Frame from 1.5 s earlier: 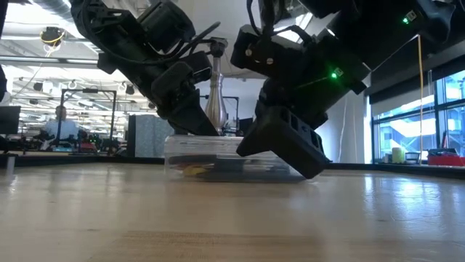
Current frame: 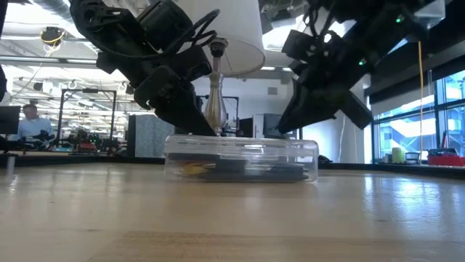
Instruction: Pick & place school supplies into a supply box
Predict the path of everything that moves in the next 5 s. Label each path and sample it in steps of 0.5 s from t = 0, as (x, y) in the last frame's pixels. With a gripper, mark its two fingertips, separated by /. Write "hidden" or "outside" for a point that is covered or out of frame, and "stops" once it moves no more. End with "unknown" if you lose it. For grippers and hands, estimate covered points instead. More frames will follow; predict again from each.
robot's left gripper: (207, 154)/(206, 154) (213, 151)/(211, 151) (213, 151)/(211, 151) (213, 151)/(212, 150) (213, 151)/(211, 150) (212, 151)/(211, 150) (212, 151)/(211, 150) (212, 151)/(211, 150) (212, 150)/(210, 150) (207, 130)/(204, 129) (187, 135)/(185, 133)
robot's right gripper: (281, 131)/(280, 129) (274, 134)/(264, 128) (280, 143)/(272, 141) (285, 145)/(279, 146) (290, 145)/(283, 147) (292, 145)/(285, 147) (293, 143)/(285, 146) (293, 144)/(286, 146) (293, 145)/(286, 146) (291, 127)/(282, 129) (290, 133)/(284, 132)

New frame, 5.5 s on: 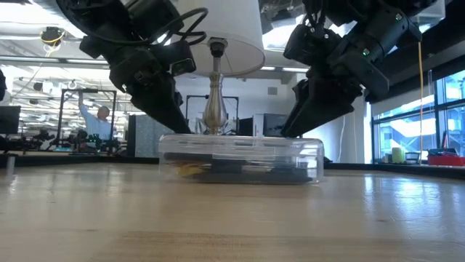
robot's left gripper: (188, 138)/(187, 137) (186, 127)/(185, 125) (180, 71)/(177, 68) (159, 53)/(156, 49) (143, 63)/(140, 60) (134, 79)/(132, 76) (134, 81)/(133, 78) (135, 86)/(133, 84) (132, 71)/(130, 68) (122, 43)/(118, 38) (122, 44)/(118, 40)
robot's right gripper: (292, 138)/(286, 137) (294, 133)/(287, 133) (322, 82)/(310, 85) (360, 50)/(347, 57) (380, 42)/(365, 52) (392, 42)/(376, 52) (401, 49)/(385, 59) (399, 65)/(385, 73) (386, 84)/(378, 90) (385, 57)/(375, 64) (382, 57)/(372, 63)

